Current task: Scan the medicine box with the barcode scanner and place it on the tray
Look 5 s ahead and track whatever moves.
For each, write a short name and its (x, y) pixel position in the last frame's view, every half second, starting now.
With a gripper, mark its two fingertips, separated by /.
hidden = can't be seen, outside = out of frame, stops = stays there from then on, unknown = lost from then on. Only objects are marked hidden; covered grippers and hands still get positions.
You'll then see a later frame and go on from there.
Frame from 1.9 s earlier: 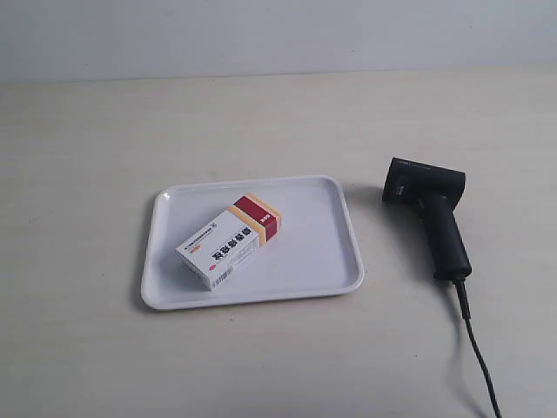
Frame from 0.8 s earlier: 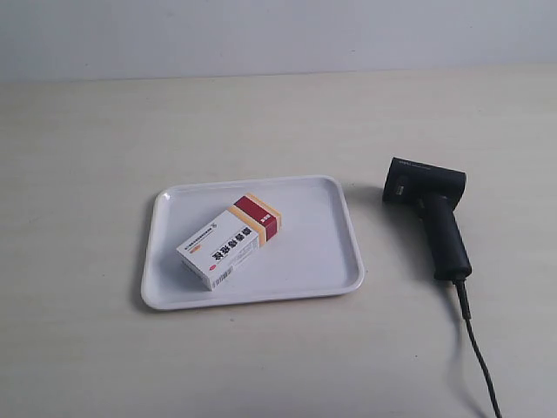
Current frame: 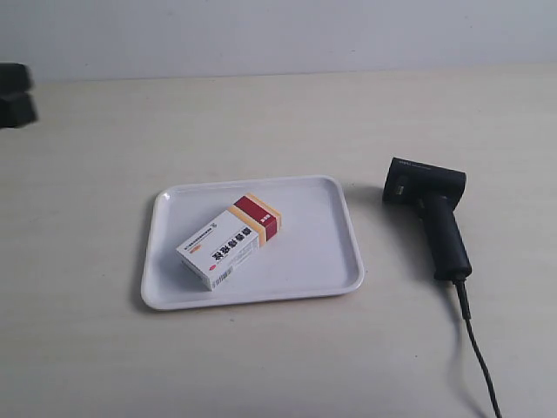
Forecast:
white and red medicine box: (229, 241) (229, 241) (229, 241) (230, 240) (230, 239) (229, 232) (207, 202) (198, 191) stops
robot's left gripper: (40, 75)/(41, 75) (208, 155)/(243, 180) (217, 176)/(272, 222) (229, 202)/(280, 252) (235, 209)/(271, 246) (236, 203)/(266, 234) (232, 183)/(267, 208) (195, 168)/(235, 179) (197, 169)/(237, 180) (201, 169)/(241, 180) (201, 172)/(240, 184)
robot's right gripper: outside outside outside outside outside outside outside (543, 187)/(548, 188) (419, 197)/(474, 209) (404, 199)/(459, 207) (395, 199)/(449, 205)

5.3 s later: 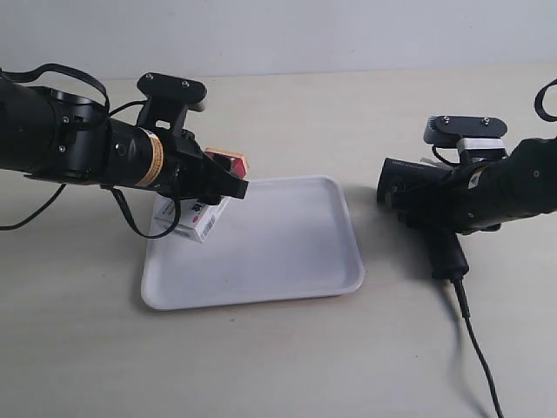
white and red medicine box: (201, 194) (201, 194) (184, 177) (185, 180) (188, 182) (206, 192) (227, 215) (225, 238) stops
black barcode scanner: (428, 214) (426, 211) (410, 208) (387, 224) (378, 227) (397, 217) (413, 216) stops
robot's left gripper: (201, 172)/(240, 184) (201, 172)/(240, 184) (180, 156)/(220, 165) (182, 157)/(222, 166) (180, 161)/(220, 170) (230, 172)/(262, 192) (239, 201)/(261, 231) (233, 202)/(268, 254) (193, 117)/(194, 117) (128, 311)/(127, 313) outside
robot's right gripper: (397, 211)/(445, 216) (399, 206)/(442, 210) (386, 208)/(420, 206) (344, 229)/(378, 221) (346, 240)/(379, 230) (387, 206)/(421, 201) (387, 221)/(420, 217) (369, 183)/(443, 183) outside outside outside

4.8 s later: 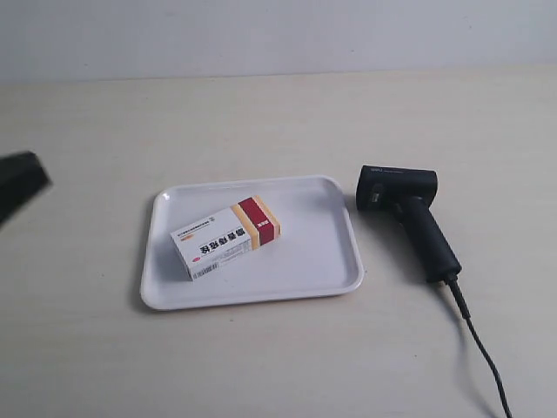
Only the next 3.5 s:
robot's left gripper: (19, 158)/(20, 159) outside outside stops
robot's right gripper: outside outside outside outside outside (552, 226)/(553, 226) outside outside

